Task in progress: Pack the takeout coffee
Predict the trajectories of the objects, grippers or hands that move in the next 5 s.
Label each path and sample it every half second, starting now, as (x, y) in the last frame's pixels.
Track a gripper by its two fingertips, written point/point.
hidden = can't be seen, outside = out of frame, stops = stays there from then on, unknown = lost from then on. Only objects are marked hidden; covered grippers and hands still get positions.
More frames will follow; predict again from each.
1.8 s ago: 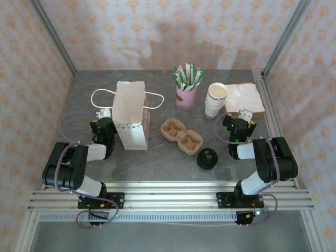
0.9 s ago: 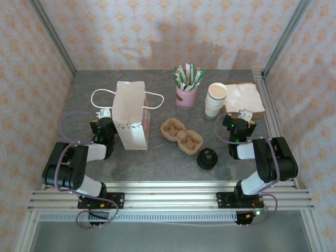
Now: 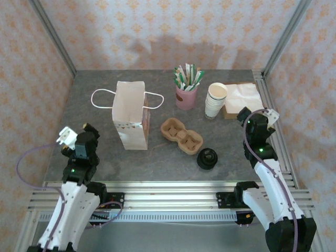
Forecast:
paper coffee cup: (216, 96) (216, 96) (216, 96) (216, 96) (216, 96) (216, 96) (216, 96) (217, 94) (217, 91) (214, 92) (200, 109)
robot's left gripper: (68, 142)/(84, 127) (67, 136)/(83, 124) (109, 121)/(119, 118) (146, 129)/(159, 132) (146, 128)/(160, 130) (144, 127)/(158, 128) (144, 128)/(157, 129) (143, 127)/(157, 128) (143, 127)/(156, 128) (139, 125)/(152, 125) (129, 124)/(143, 123)
robot's right gripper: (249, 110)/(265, 123) (247, 103)/(259, 116) (233, 98)/(241, 105) (226, 95)/(232, 99) (225, 94)/(230, 97) (225, 94)/(229, 96) (225, 93)/(228, 95) (226, 95)/(227, 95) (226, 95)/(226, 95) (231, 85)/(231, 85) (223, 89)/(223, 89)

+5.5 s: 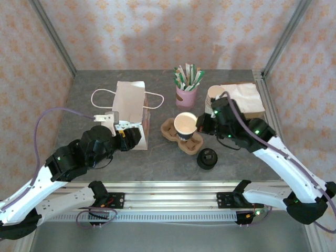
paper coffee cup: (185, 126) (179, 135) (172, 144) (167, 152) stops
robot's left gripper: (127, 131)/(140, 130) (127, 143)/(139, 142) (128, 148)/(139, 146) (128, 149)/(140, 147) (127, 149)/(139, 147) (127, 151)/(139, 148) stops
robot's right gripper: (198, 122)/(198, 122) (180, 142)/(180, 142) (178, 146)/(178, 146) (177, 147)/(179, 147) (175, 144)/(181, 145) (198, 136)/(214, 141) (206, 151)/(222, 157) (203, 154)/(220, 157) (202, 154)/(219, 157) stops

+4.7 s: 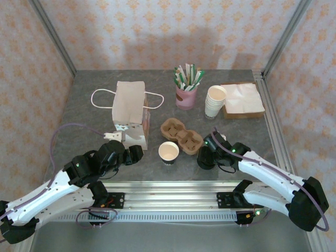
black plastic lid: (207, 157) (206, 156) (208, 155) (203, 150) (185, 148) (173, 151) (170, 151) stops
robot's left gripper: (129, 151)/(141, 149) (129, 151)/(141, 149) (129, 151)/(142, 149) (130, 151)/(142, 149) (134, 155)/(146, 153) (133, 158)/(144, 155) stops
robot's right gripper: (202, 155)/(217, 157) (202, 154)/(216, 157) (203, 154)/(216, 156) (204, 148)/(218, 150) (180, 146)/(194, 144) (166, 151)/(179, 147) (164, 151)/(177, 147) stops

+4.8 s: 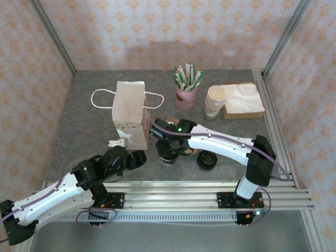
paper coffee cup: (169, 153) (169, 153) (169, 153) (169, 153) (169, 153) (169, 153) (169, 153) (167, 153) (164, 154) (161, 155) (159, 154)
black plastic lid: (169, 150) (169, 151) (169, 151) (169, 151) (169, 151) (169, 151) (169, 151) (167, 151) (165, 151) (162, 152) (159, 151)
robot's left gripper: (134, 159)/(145, 155) (134, 159)/(145, 155) (134, 160)/(145, 156) (135, 160)/(146, 156) (135, 160)/(146, 156) (135, 160)/(146, 156) (135, 160)/(146, 156) (135, 160)/(146, 156) (138, 159)/(147, 155) (145, 162)/(153, 158) (146, 166)/(151, 160)
robot's right gripper: (163, 151)/(176, 147) (163, 151)/(176, 148) (164, 152)/(177, 149) (164, 154)/(177, 150) (164, 154)/(177, 150) (162, 152)/(177, 148) (162, 151)/(179, 148) (161, 150)/(178, 147) (158, 151)/(173, 149) (157, 151)/(172, 149) (153, 148)/(168, 148)

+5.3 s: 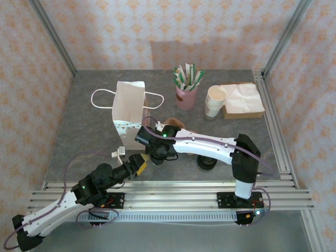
black plastic lid: (157, 150) (156, 150) (155, 149) (154, 149) (153, 149) (152, 148) stops
robot's left gripper: (146, 163)/(148, 157) (145, 167)/(150, 160) (146, 166)/(152, 160) (147, 163)/(153, 157) (146, 162)/(151, 156) (145, 161)/(149, 156) (143, 160)/(146, 156) (140, 160)/(145, 154) (139, 159)/(145, 153) (137, 158)/(146, 152) (135, 154)/(146, 150)
robot's right gripper: (152, 148)/(167, 149) (152, 147)/(167, 150) (151, 147)/(166, 151) (150, 147)/(164, 152) (149, 147)/(164, 152) (147, 146)/(162, 151) (145, 146)/(160, 151) (141, 145)/(159, 150) (140, 144)/(159, 149) (141, 141)/(161, 146) (160, 128)/(180, 129)

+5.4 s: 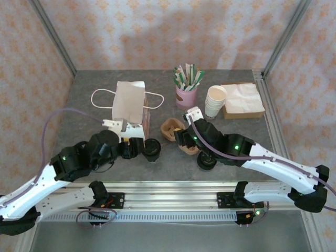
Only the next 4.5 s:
brown pulp cup carrier: (182, 135) (182, 135) (182, 135) (182, 135) (182, 135) (182, 135) (182, 134) (182, 133) (184, 131) (187, 128)
robot's left gripper: (130, 139)/(143, 140) (103, 96)/(118, 94) (89, 108)/(100, 99) (91, 113)/(102, 104) (91, 113)/(102, 104) (91, 113)/(103, 104) (91, 113)/(103, 104) (91, 113)/(103, 104) (90, 114)/(102, 104) (83, 110)/(97, 99)
robot's right gripper: (178, 129)/(192, 123) (185, 125)/(194, 118) (181, 140)/(185, 135) (178, 137)/(182, 131) (180, 137)/(185, 131) (180, 137)/(184, 131) (180, 136)/(183, 131) (180, 133)/(184, 129) (180, 131)/(185, 127) (184, 127)/(190, 125)

